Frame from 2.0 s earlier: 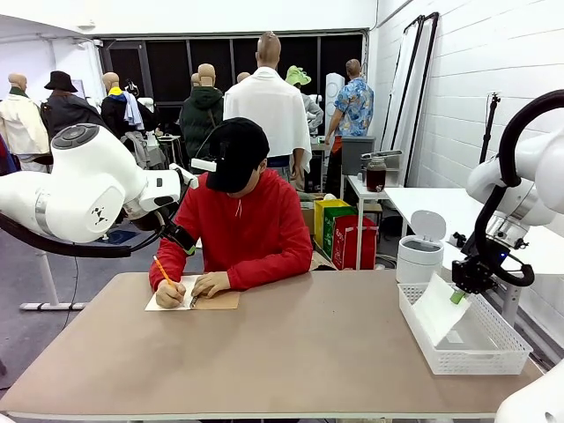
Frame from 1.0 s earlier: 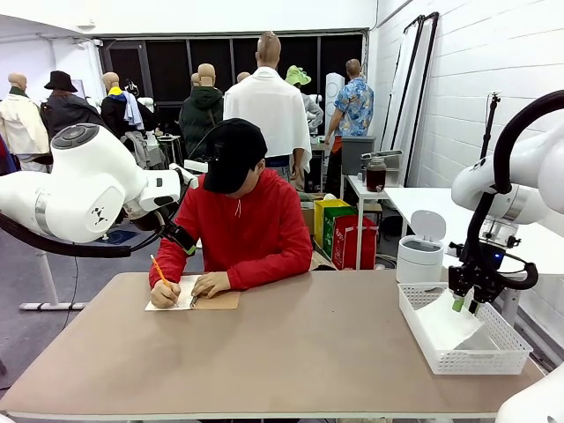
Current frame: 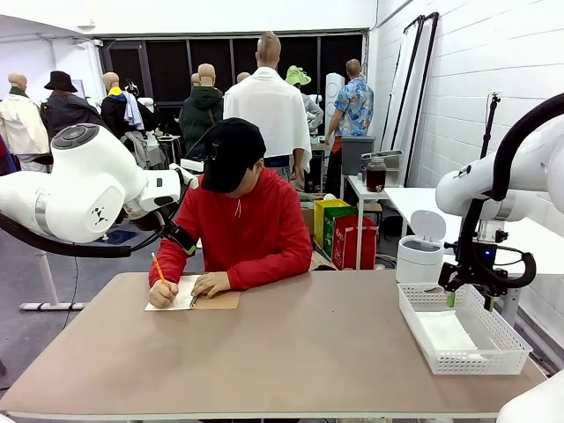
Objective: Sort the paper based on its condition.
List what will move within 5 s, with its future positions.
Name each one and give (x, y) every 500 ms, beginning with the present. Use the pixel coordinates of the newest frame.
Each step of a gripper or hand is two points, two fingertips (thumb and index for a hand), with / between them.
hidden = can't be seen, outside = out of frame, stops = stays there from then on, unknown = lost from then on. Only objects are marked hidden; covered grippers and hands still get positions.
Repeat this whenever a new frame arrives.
yellow pencil: (161, 278) (156, 279) (156, 279) (154, 278) (152, 278) (151, 277) (149, 277) (149, 276) (144, 276) (141, 278) (196, 274)
right gripper: (449, 307)/(489, 310) (450, 308)/(490, 311) (443, 294)/(481, 297) (417, 263)/(450, 262) (391, 262)/(420, 256) (378, 249)/(404, 245) (366, 237)/(387, 234) (351, 244)/(367, 236) stops
hand on the left: (171, 292)/(169, 300) (167, 292)/(167, 300) (166, 292)/(165, 300) (164, 292)/(162, 300) (161, 292)/(159, 300) (159, 292)/(157, 300) (157, 292)/(154, 300) (155, 292)/(152, 300) (151, 293)/(147, 300) (138, 293)/(130, 296) (195, 272)/(191, 278)
hand on the right: (197, 283)/(192, 294) (197, 283)/(192, 294) (197, 283)/(192, 294) (197, 283)/(192, 294) (197, 283)/(192, 294) (197, 283)/(192, 294) (197, 283)/(192, 294) (197, 283)/(192, 294) (197, 283)/(192, 294) (197, 283)/(192, 294) (207, 272)/(206, 278)

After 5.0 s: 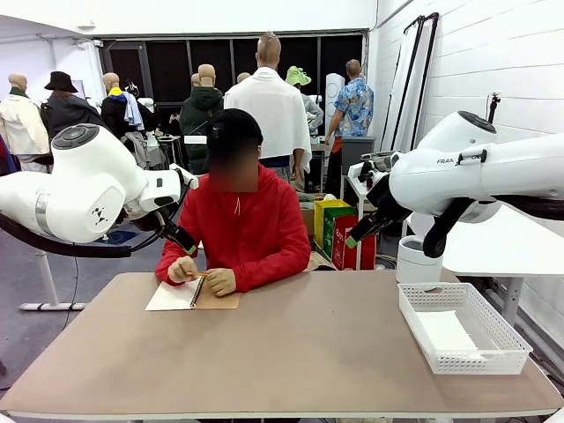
white notebook page: (174, 293) (174, 292) (175, 292) (175, 292) (175, 291) (179, 285) (191, 271) (200, 264) (205, 256) (209, 256) (212, 256)
yellow pencil: (196, 274) (215, 280) (234, 286) (253, 293) stops
hand on the left: (195, 272)/(191, 278) (192, 280)/(189, 286) (189, 287)/(186, 295) (186, 294)/(183, 303) (192, 292)/(187, 303) (202, 284)/(196, 295) (219, 268)/(213, 278) (227, 256)/(222, 266) (231, 242)/(227, 252) (220, 245)/(216, 254) (210, 248)/(205, 255)
hand on the right: (207, 272)/(206, 278) (221, 272)/(216, 278) (234, 272)/(226, 277) (248, 272)/(236, 277) (220, 282)/(212, 292) (203, 288)/(197, 302) (204, 290)/(197, 302) (204, 290)/(197, 302) (204, 290)/(197, 302) (213, 277)/(207, 286) (222, 264)/(217, 270)

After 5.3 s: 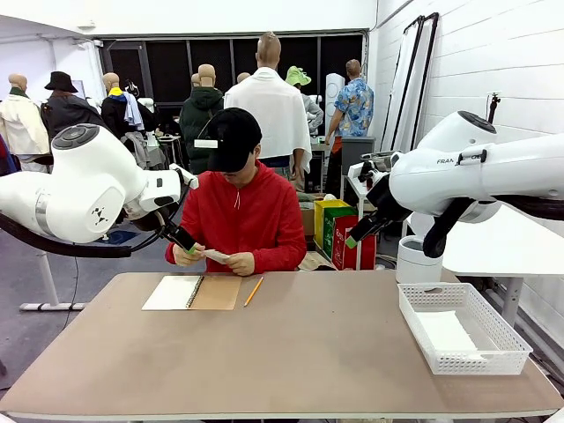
white notebook page: (214, 256) (220, 256) (219, 257) (222, 254) (226, 248) (225, 243) (223, 238) hidden hidden hidden hidden
hand on the left: (204, 249)/(199, 256) (207, 249)/(208, 259) (205, 252)/(211, 263) (220, 246)/(221, 255) (228, 238)/(229, 247) (225, 228)/(231, 236) (223, 221)/(231, 228) (226, 220)/(231, 228) (224, 221)/(228, 230) (217, 223)/(221, 232) (219, 222)/(217, 235)
hand on the right: (227, 256)/(223, 261) (234, 257)/(229, 262) (236, 258)/(230, 264) (241, 246)/(228, 255) (239, 232)/(224, 239) (234, 230)/(221, 238) (236, 226)/(217, 244) (235, 222)/(217, 239) (231, 226)/(215, 237) (228, 233)/(209, 243) (220, 222)/(210, 227)

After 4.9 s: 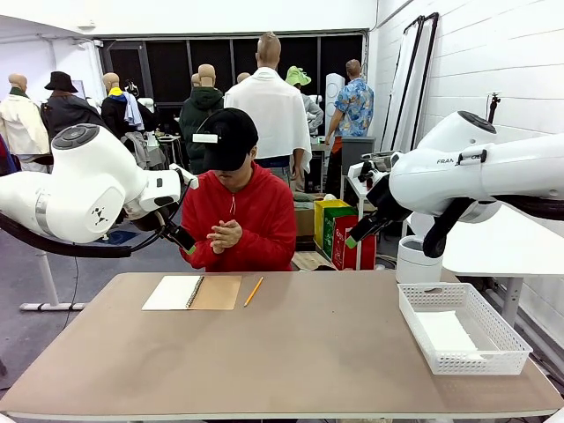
yellow pencil: (253, 292) (253, 292) (253, 292) (253, 292) (253, 292) (253, 292) (254, 291) (245, 277) (222, 269) (193, 272) (165, 275)
right gripper: (348, 246)/(363, 237) (348, 246)/(363, 237) (348, 246)/(363, 237) (348, 246)/(363, 237) (348, 246)/(363, 237) (348, 246)/(363, 237) (348, 246)/(363, 237) (335, 261)/(347, 251) (322, 276)/(331, 265) (315, 286)/(323, 274) (308, 295)/(315, 282)
hand on the left: (222, 223)/(220, 238) (209, 217)/(204, 223) (203, 227)/(195, 235) (194, 232)/(197, 244) (207, 249)/(207, 259) (204, 252)/(206, 260) (205, 253)/(206, 260) (213, 248)/(215, 259) (207, 255)/(209, 267) (192, 270)/(193, 281) (176, 286)/(176, 294)
hand on the right: (222, 222)/(211, 228) (211, 219)/(202, 222) (208, 226)/(199, 232) (226, 240)/(222, 246) (281, 281)/(287, 293) (261, 278)/(272, 285) (256, 278)/(266, 283) (247, 266)/(251, 273) (227, 264)/(228, 273) (208, 273)/(205, 285) (189, 283)/(182, 296)

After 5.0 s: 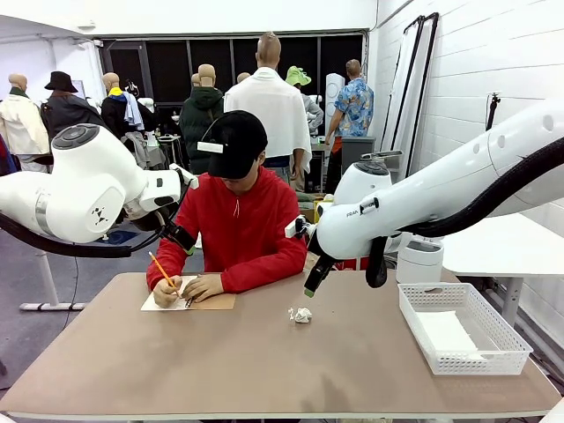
white notebook page: (300, 315) (300, 315) (300, 315) (300, 315) (300, 315) (300, 315) (301, 314) (302, 312) (318, 297) (355, 265) (366, 256)
right gripper: (308, 295)/(315, 282) (301, 306)/(307, 293) (299, 319)/(304, 305) (298, 323)/(303, 308) (299, 323)/(303, 309) (298, 324)/(302, 310) (299, 324)/(302, 312) (300, 322)/(303, 315) (315, 307)/(318, 301) (351, 271)/(355, 268) (361, 262)/(366, 259)
hand on the left: (176, 286)/(176, 294) (175, 289)/(175, 298) (177, 290)/(177, 299) (175, 290)/(175, 299) (175, 290)/(174, 299) (175, 290)/(174, 299) (173, 290)/(172, 299) (170, 290)/(168, 299) (167, 291)/(164, 300) stops

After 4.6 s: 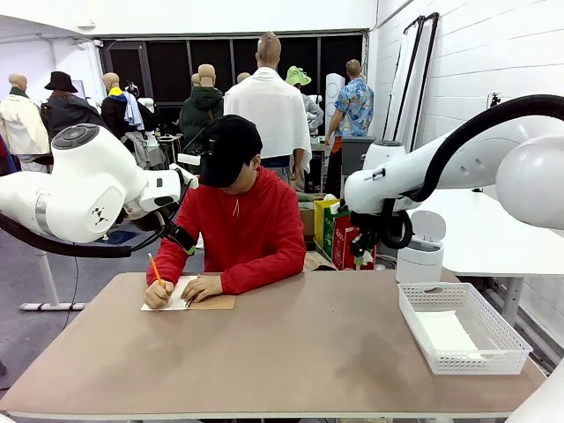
white notebook page: (362, 258) (367, 256) (380, 246) (398, 232) (409, 228) (415, 230) (418, 231) hidden hidden hidden hidden
yellow pencil: (158, 278) (157, 277) (154, 277) (148, 277) (145, 277) (143, 276) (141, 276) (152, 280) (200, 280) (251, 283) (269, 293)
right gripper: (358, 264)/(362, 261) (362, 262)/(367, 259) (377, 252)/(382, 249) (398, 237)/(403, 235) (409, 234)/(413, 231) (414, 235)/(419, 233) (417, 237)/(421, 234) (421, 238)/(417, 232) (425, 239)/(413, 230) stops
hand on the left: (167, 292)/(165, 300) (165, 292)/(162, 300) (162, 292)/(159, 300) (158, 292)/(154, 300) (154, 293)/(151, 300) (152, 293)/(148, 300) (149, 292)/(145, 300) (150, 287)/(145, 294) (164, 285)/(158, 292) (179, 291)/(172, 300) (183, 300)/(177, 310)
hand on the right: (189, 284)/(181, 298) (189, 284)/(181, 298) (189, 284)/(181, 298) (189, 284)/(181, 298) (189, 284)/(181, 298) (189, 284)/(181, 298) (189, 284)/(181, 298) (193, 274)/(184, 290) (218, 269)/(213, 282) (247, 276)/(250, 282) (263, 286)/(270, 288)

